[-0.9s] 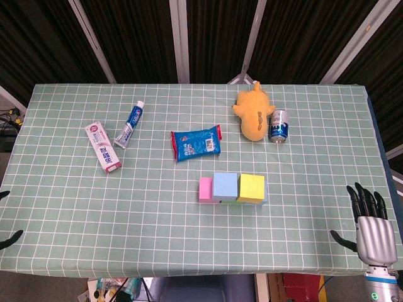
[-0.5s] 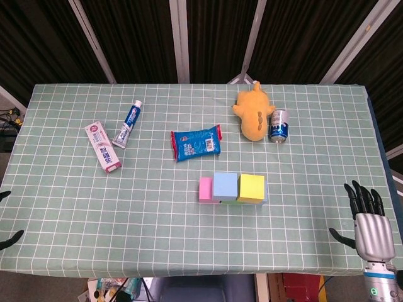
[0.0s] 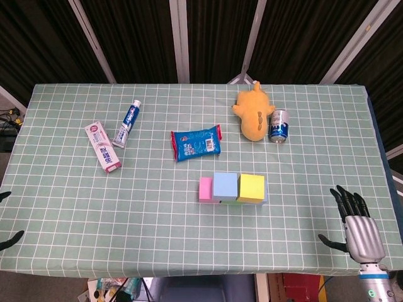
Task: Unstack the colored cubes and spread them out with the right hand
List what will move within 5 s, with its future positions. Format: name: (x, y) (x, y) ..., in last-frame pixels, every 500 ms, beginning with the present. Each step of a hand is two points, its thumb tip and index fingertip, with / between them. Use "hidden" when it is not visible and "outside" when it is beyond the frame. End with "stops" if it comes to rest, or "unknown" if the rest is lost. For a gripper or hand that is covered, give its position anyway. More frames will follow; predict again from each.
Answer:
yellow cube: (251, 189) (251, 189) (251, 189) (251, 189) (251, 192) (251, 192) (239, 179) (212, 168) (203, 161) (234, 145) (234, 150)
light blue cube: (225, 187) (225, 187) (225, 187) (225, 187) (225, 189) (225, 188) (212, 180) (185, 203) (177, 228) stops
pink cube: (210, 190) (210, 190) (210, 190) (210, 190) (210, 190) (210, 190) (208, 189) (198, 192) (193, 193) stops
right robot hand: (319, 235)/(331, 189) (300, 226)/(313, 181) (278, 219)/(288, 174) (252, 215)/(259, 168) (245, 210)/(251, 164) (242, 204)/(248, 159) (230, 190)/(237, 146) (202, 180)/(210, 135) (194, 172)/(201, 130) (225, 156)/(236, 116) (233, 164)/(238, 121)

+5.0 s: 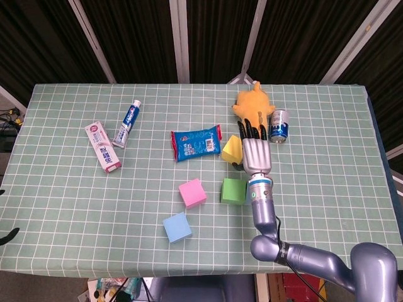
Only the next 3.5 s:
light blue cube: (256, 192) (256, 192) (256, 192) (256, 192) (256, 192) (261, 188) (277, 176) (284, 172)
right robot hand: (233, 164)/(238, 121) (241, 184)/(244, 138) (250, 201)/(252, 154) (254, 208)/(259, 164) (252, 207)/(256, 165) (254, 199)/(261, 161) (271, 188)/(282, 149) (289, 182)/(304, 140)

